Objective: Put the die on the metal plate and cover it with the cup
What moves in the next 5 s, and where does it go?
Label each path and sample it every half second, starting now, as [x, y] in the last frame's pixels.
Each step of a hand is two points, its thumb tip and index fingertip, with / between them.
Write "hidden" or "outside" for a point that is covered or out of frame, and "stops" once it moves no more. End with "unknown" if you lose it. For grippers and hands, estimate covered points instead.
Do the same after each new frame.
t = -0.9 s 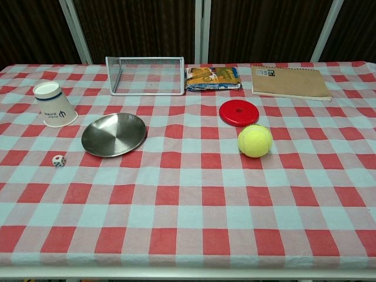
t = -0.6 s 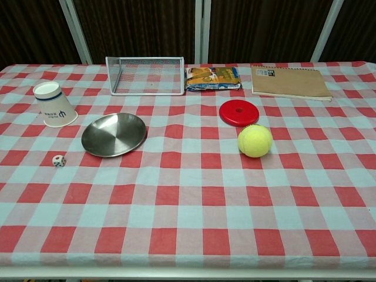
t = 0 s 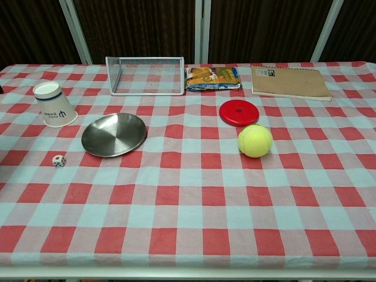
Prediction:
white die: [59, 161] [59, 161] [59, 161] [65, 151] [96, 129] [110, 133] stops
white paper cup: [55, 105] [55, 105] [55, 105] [55, 105] [55, 105] [55, 105] [55, 105] [55, 105] [55, 105] [58, 102] [85, 102]
five-fingered robot hand: [0, 115]/[3, 92] [45, 156]/[53, 140] [52, 164]/[58, 151] [61, 155]/[64, 143] [94, 133]/[96, 122] [85, 121]/[94, 92] [43, 106]/[44, 75] [49, 108]/[48, 78] [59, 106]/[60, 85] [61, 100]/[61, 82] [87, 100]/[93, 84]

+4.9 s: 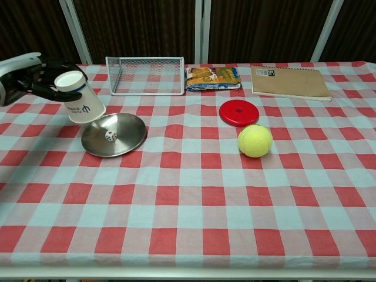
white paper cup: [80, 98] [106, 118] [108, 119] [110, 121] [108, 125] [112, 128] [110, 127] [104, 119] [103, 118] [109, 125] [106, 117]
five-fingered robot hand: [81, 96]/[87, 79] [109, 119]/[116, 100] [111, 119]/[118, 101] [113, 121]/[119, 104] [112, 125]/[118, 107] [114, 129]/[122, 111] [113, 127]/[120, 109] [108, 119]/[113, 102] [107, 118]/[112, 101] [112, 126]/[119, 108] [109, 117]/[115, 99]

